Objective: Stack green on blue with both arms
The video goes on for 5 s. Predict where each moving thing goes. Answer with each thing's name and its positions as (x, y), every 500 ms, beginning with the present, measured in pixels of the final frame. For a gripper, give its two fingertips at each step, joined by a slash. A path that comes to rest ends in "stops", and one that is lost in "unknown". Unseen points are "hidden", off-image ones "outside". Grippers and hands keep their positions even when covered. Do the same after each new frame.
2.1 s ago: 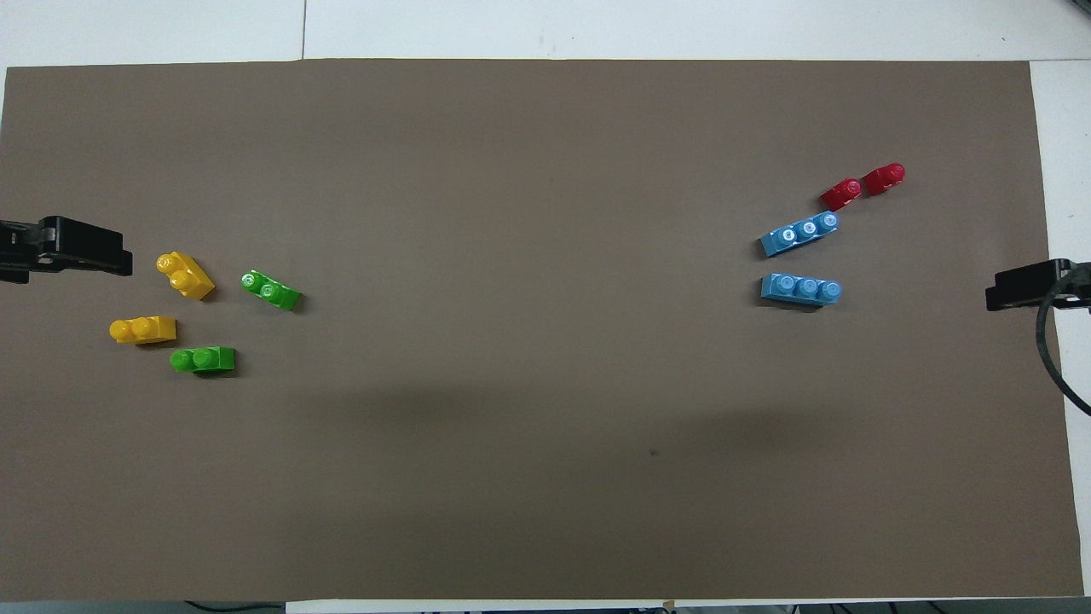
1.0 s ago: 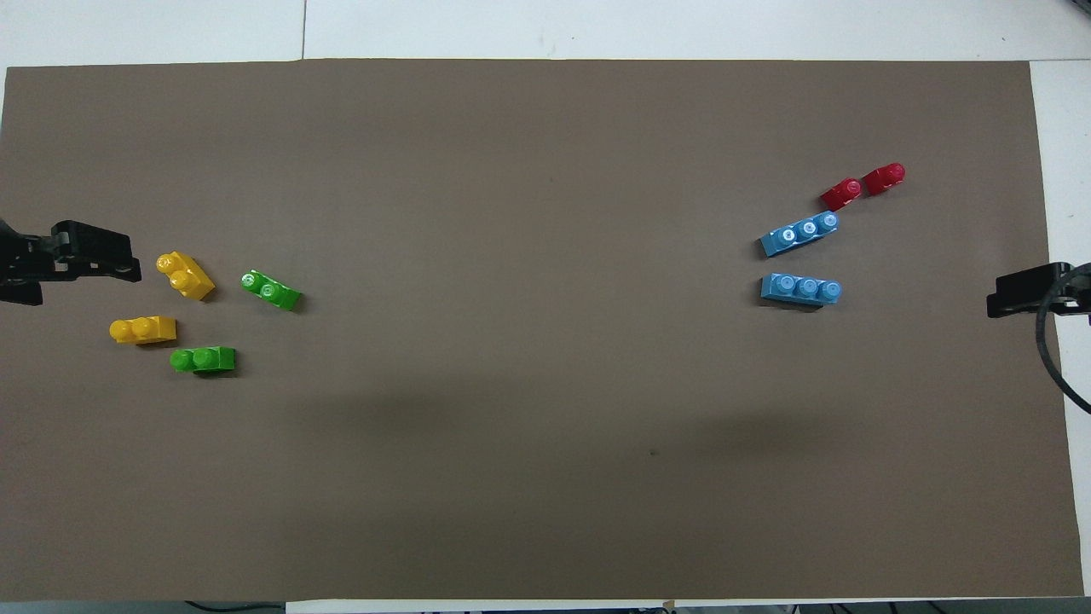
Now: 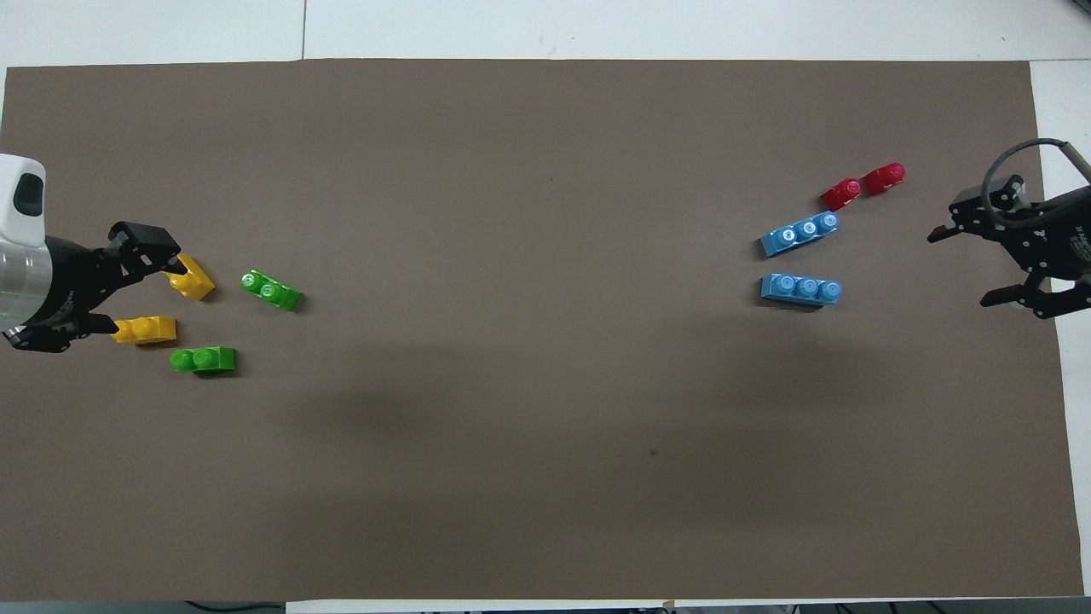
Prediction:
blue brick: (799, 234) (799, 234) (799, 234) (799, 234) (799, 234) (799, 234) (799, 234) (799, 234) (802, 238) (800, 225) (747, 184)
robot's left gripper: (176, 264)/(115, 321) (189, 279)/(139, 341) (210, 294)/(166, 355) (229, 289)/(193, 349) (248, 262)/(222, 321) (255, 254)/(231, 311) (272, 256)/(248, 310) (273, 264)/(253, 309) (270, 268)/(255, 299) (267, 271)/(258, 290) (261, 263)/(252, 284)
robot's right gripper: (979, 290)/(935, 232) (943, 261)/(915, 201) (888, 245)/(868, 186) (857, 241)/(838, 186) (847, 248)/(827, 194) (843, 252)/(823, 200) (836, 251)/(818, 200) (825, 254)/(810, 211) (821, 244)/(813, 224) (831, 230)/(822, 209) (764, 192)/(758, 168)

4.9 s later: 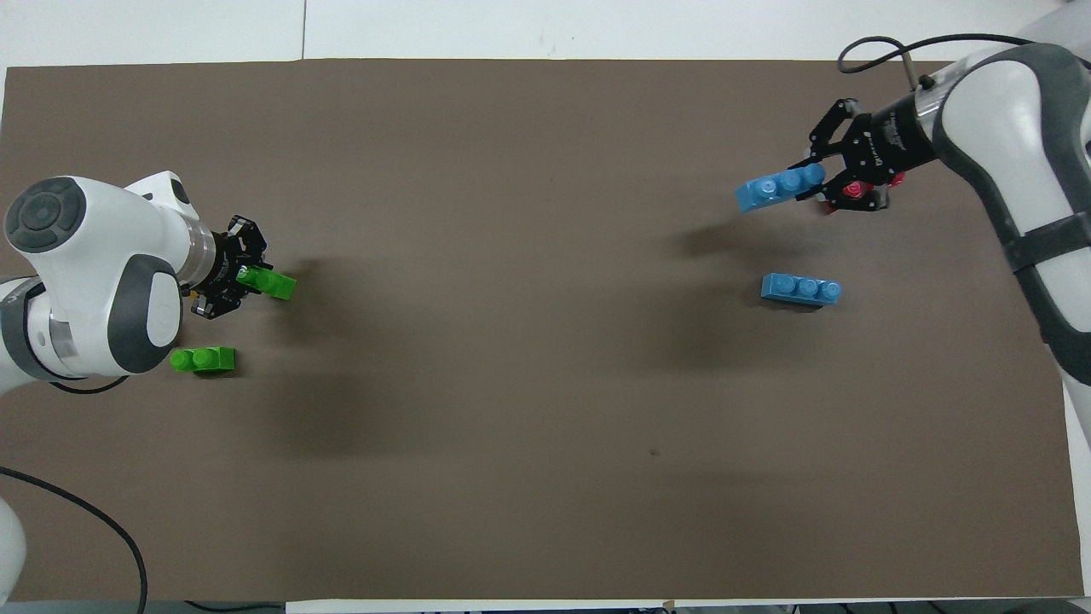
green brick: (266, 281) (272, 278) (334, 296) (390, 306) (420, 308) (455, 307) (499, 305) (534, 295) (533, 293) (530, 290) hidden
blue brick: (781, 186) (627, 178) (560, 238) (552, 259) (554, 265) (553, 278) (548, 279) stops
robot's left gripper: (263, 264)/(254, 284) (267, 262)/(260, 285) (325, 280)/(321, 304) (382, 297)/(382, 322) (407, 293)/(409, 318) (440, 294)/(444, 320) (493, 296)/(497, 320) (521, 284)/(526, 307) (515, 281)/(519, 304) (516, 278)/(520, 301) (517, 269)/(521, 292)
robot's right gripper: (799, 195)/(792, 171) (650, 191)/(647, 166) (567, 246)/(565, 224) (582, 271)/(579, 249) (575, 283)/(573, 262) (575, 285)/(574, 264) (563, 290)/(563, 269) stops

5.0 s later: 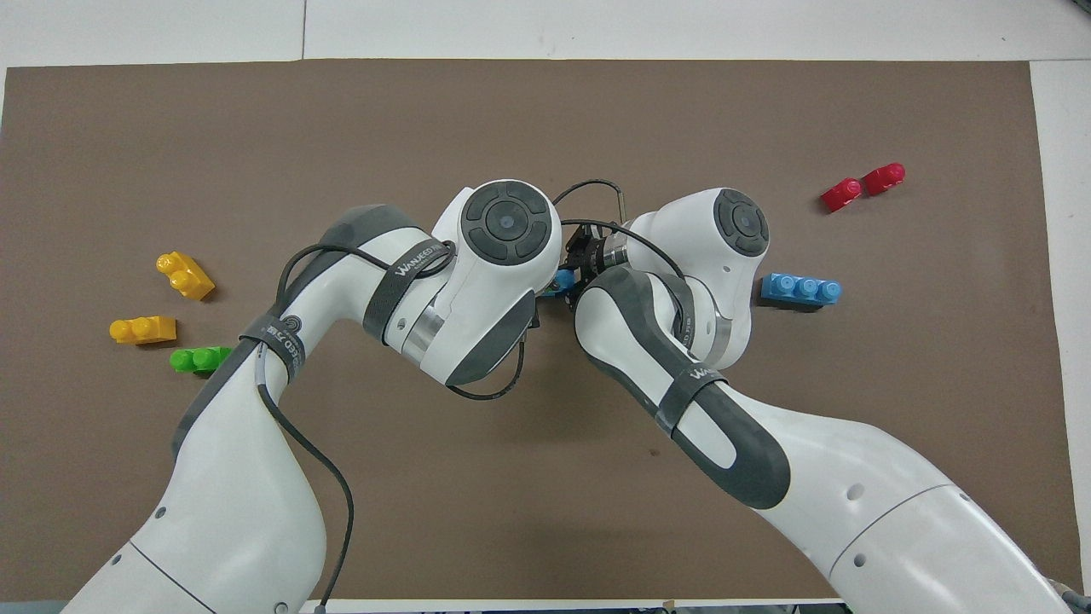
robot's left gripper: (517, 270)/(521, 292) (517, 266)/(521, 288) (517, 268)/(521, 290) (517, 269)/(521, 291) (515, 252)/(524, 311) (499, 239)/(509, 304) (458, 230)/(463, 299) (371, 207)/(358, 278) (280, 200)/(237, 263) (201, 252)/(118, 285) (165, 271)/(74, 294)
robot's right gripper: (562, 291)/(561, 270) (562, 291)/(561, 270) (562, 291)/(561, 270) (563, 291)/(561, 270) (575, 307)/(572, 262) (579, 312)/(576, 255) (630, 283)/(628, 224) (749, 262)/(721, 203) (864, 268)/(805, 237) (969, 289)/(892, 270) (1023, 310)/(935, 300)

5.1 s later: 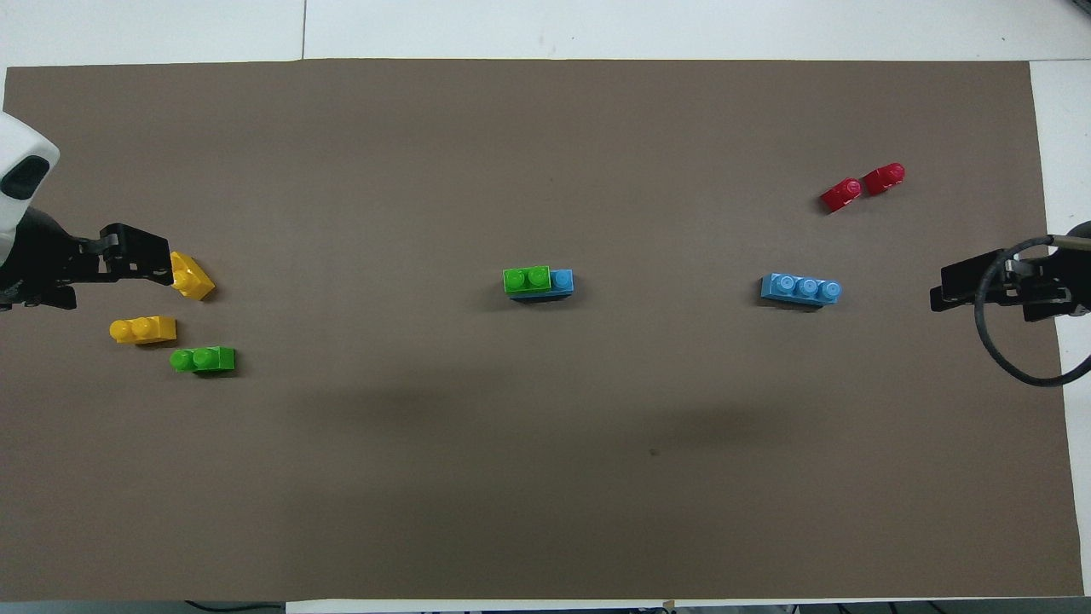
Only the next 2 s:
robot's left gripper: (161, 274)/(69, 296) (146, 297)/(54, 315) (157, 293)/(68, 314) (151, 290)/(61, 311) (145, 289)/(52, 310)
robot's right gripper: (1027, 310)/(939, 300) (1030, 306)/(942, 296) (1030, 305)/(942, 295) (1047, 302)/(955, 293) (1058, 291)/(964, 283)

